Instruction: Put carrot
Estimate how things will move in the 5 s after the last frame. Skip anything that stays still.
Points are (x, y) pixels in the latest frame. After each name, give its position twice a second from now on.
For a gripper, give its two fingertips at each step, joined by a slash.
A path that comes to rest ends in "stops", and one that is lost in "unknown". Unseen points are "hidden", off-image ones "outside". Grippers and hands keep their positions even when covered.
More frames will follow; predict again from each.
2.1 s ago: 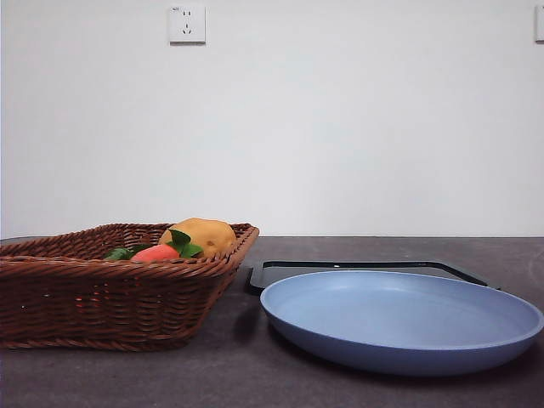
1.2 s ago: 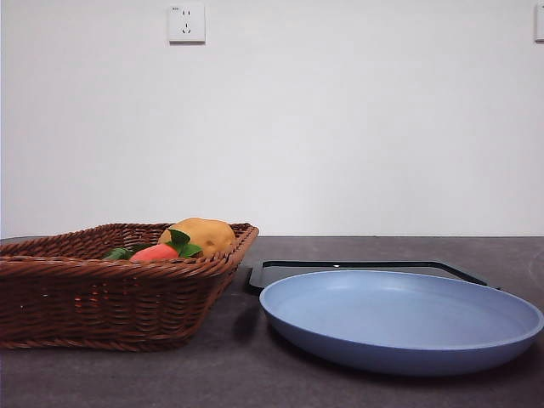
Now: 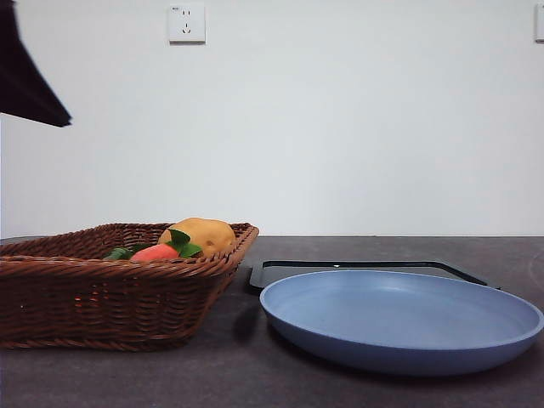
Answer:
toy carrot with green leaves: (150, 258) (150, 258) (150, 258) (150, 258) (150, 258) (154, 258) (315, 77) (388, 170) (424, 243) (378, 238) (360, 251)
blue plate: (402, 321) (402, 321) (403, 321) (417, 281) (434, 229) (437, 221) (437, 222) (440, 243) (452, 268) (390, 251) (364, 261)
left gripper: (70, 118)/(65, 125) (108, 102)/(81, 133) (116, 101)/(84, 137) (126, 128)/(81, 156) (167, 237)/(118, 246) (159, 271)/(133, 271) (347, 64)/(307, 71) (428, 165)/(383, 162) (386, 81)/(340, 109) outside outside
right gripper: outside (513, 268)/(542, 285) (513, 308)/(534, 320) (535, 279)/(542, 290) outside outside outside outside outside (456, 235)/(466, 235) (437, 254)/(448, 256)

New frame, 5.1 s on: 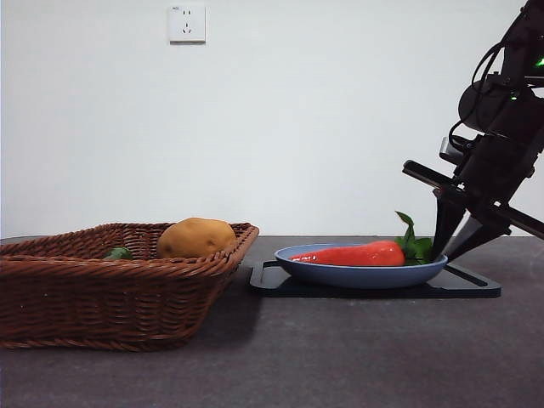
right gripper: (433, 259)/(444, 262) (445, 217)/(477, 230) (471, 109)/(478, 109) (484, 34)/(490, 35) (530, 37)/(535, 43) (533, 39)/(537, 47) stops

